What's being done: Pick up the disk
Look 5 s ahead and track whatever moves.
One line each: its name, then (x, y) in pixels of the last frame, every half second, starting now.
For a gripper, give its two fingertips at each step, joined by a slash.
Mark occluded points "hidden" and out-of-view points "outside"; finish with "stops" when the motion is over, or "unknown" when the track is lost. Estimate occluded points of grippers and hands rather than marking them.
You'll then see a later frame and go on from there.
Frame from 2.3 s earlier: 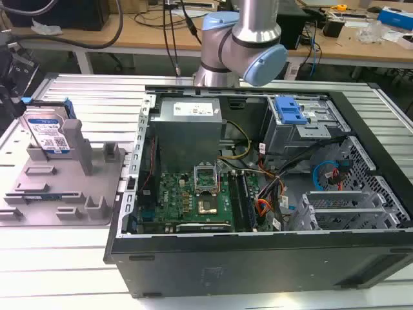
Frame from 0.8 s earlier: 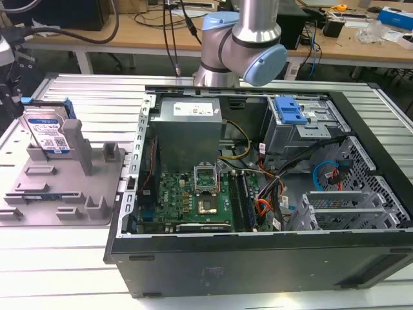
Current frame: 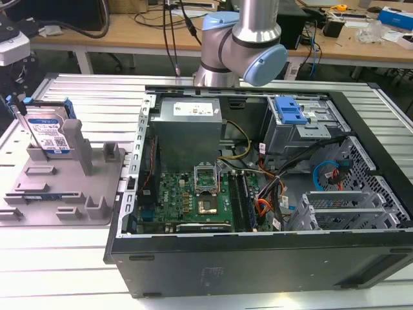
black robot gripper: (24, 114)/(17, 106) (28, 112)/(15, 108) (32, 109)/(13, 109) (31, 109)/(14, 108) (30, 109)/(15, 108) (27, 110)/(17, 107) (22, 115)/(20, 107) (16, 120)/(23, 107) (11, 124)/(26, 107) (15, 122)/(31, 104) (21, 115)/(36, 99)

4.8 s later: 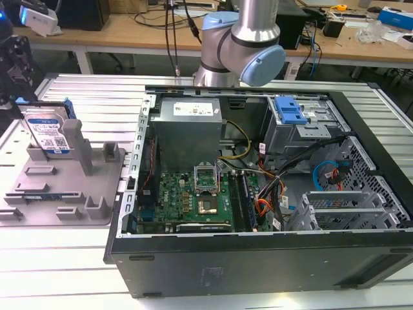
black robot gripper: (19, 119)/(34, 102) (24, 110)/(38, 94) (25, 102)/(40, 86) (20, 97)/(35, 80) (12, 95)/(27, 79) (7, 96)/(23, 80) (7, 96)/(23, 80) (9, 100)/(24, 84) (13, 105)/(27, 89) (18, 110)/(31, 95) (21, 113)/(33, 98)

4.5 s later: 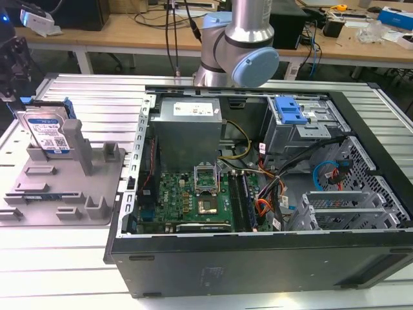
black robot gripper: (18, 110)/(31, 95) (21, 113)/(33, 98) (23, 115)/(35, 101) (24, 117)/(36, 103) (25, 119)/(36, 105) (26, 121)/(37, 107) (28, 121)/(36, 109) (30, 120)/(34, 111) (30, 120)/(34, 111) (29, 119)/(34, 110) (28, 117)/(33, 108)

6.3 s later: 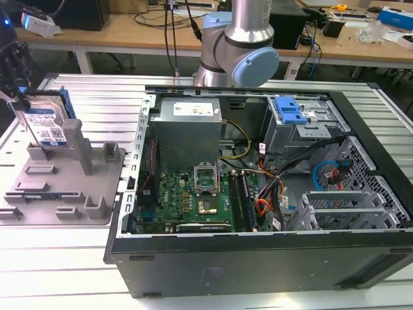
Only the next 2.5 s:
hard disk in blue caddy: (46, 121) (39, 105) (32, 89) (25, 73) (17, 56) (11, 43)
black robot gripper: (25, 110)/(30, 101) (15, 92)/(21, 83) (6, 74)/(12, 65) (1, 54)/(2, 46) (0, 34)/(0, 26) (0, 18)/(0, 10)

